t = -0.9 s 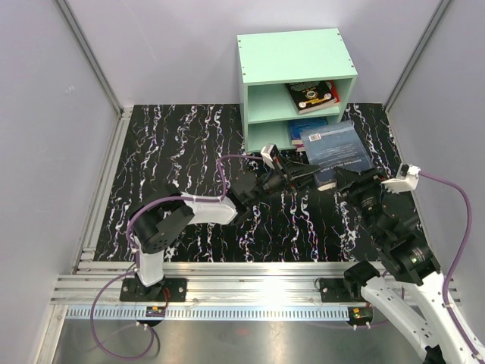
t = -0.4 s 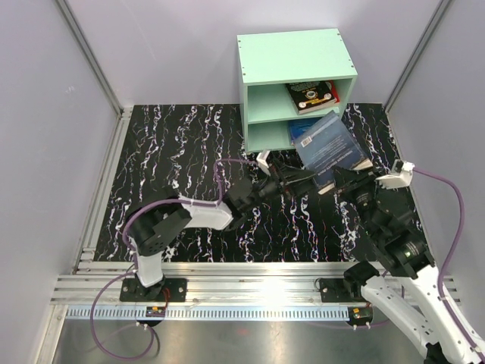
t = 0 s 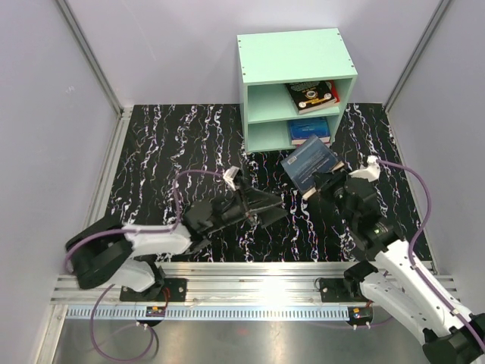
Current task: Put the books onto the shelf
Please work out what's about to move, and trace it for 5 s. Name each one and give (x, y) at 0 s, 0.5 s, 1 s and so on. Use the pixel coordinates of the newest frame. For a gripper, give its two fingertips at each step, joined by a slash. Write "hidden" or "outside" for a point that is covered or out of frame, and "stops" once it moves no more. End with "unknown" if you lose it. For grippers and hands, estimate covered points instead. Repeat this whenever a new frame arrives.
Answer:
dark blue-grey book: (311, 165) (312, 141) (317, 115) (322, 103) (321, 106) (317, 114) (313, 108) (310, 93) (305, 93) stops
black book with gold emblem: (309, 93) (309, 93) (308, 92) (304, 90) (300, 90) (295, 91) stops
robot's left gripper: (287, 211)/(282, 200) (243, 217)/(250, 214) (223, 231)/(236, 226) (223, 233)/(238, 228) (223, 235)/(238, 230) (223, 234)/(237, 229) (219, 237)/(237, 232) (211, 229)/(230, 226) (198, 233)/(218, 230) (197, 237)/(217, 233) (197, 237)/(216, 232)
robot's right gripper: (316, 173)/(318, 175) (313, 148)/(315, 150) (334, 121)/(336, 123) (338, 104)/(338, 106) (335, 121)/(334, 124) (333, 123)/(332, 125) (331, 115)/(331, 117) (319, 98)/(319, 101) (310, 84)/(311, 107) (312, 103)/(318, 122) (270, 119)/(270, 119)

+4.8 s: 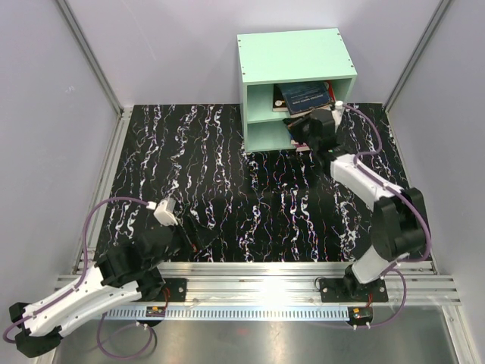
dark blue-grey book: (305, 95) (308, 95) (312, 96) (315, 96) (316, 95) (317, 94) (315, 94) (314, 93) (313, 93) stops
black book with gold emblem: (293, 92) (297, 92) (302, 93) (306, 93) (309, 93) stops
robot's left gripper: (197, 237)/(216, 233) (196, 238)/(215, 233) (194, 241)/(214, 237) (195, 243)/(215, 240) (199, 246)/(220, 242) (200, 246)/(220, 241) (199, 247)/(217, 241) (198, 248)/(216, 241) (200, 249)/(218, 243) (200, 250)/(219, 244) (199, 243)/(219, 238)
robot's right gripper: (285, 121)/(285, 121) (259, 108)/(259, 108) (263, 110)/(263, 110) (282, 110)/(282, 110) (296, 105)/(296, 105) (287, 97)/(296, 105) (283, 101)/(304, 111) (322, 117)/(322, 117) (318, 116)/(318, 116) (314, 109)/(314, 109) (326, 119)/(348, 130)

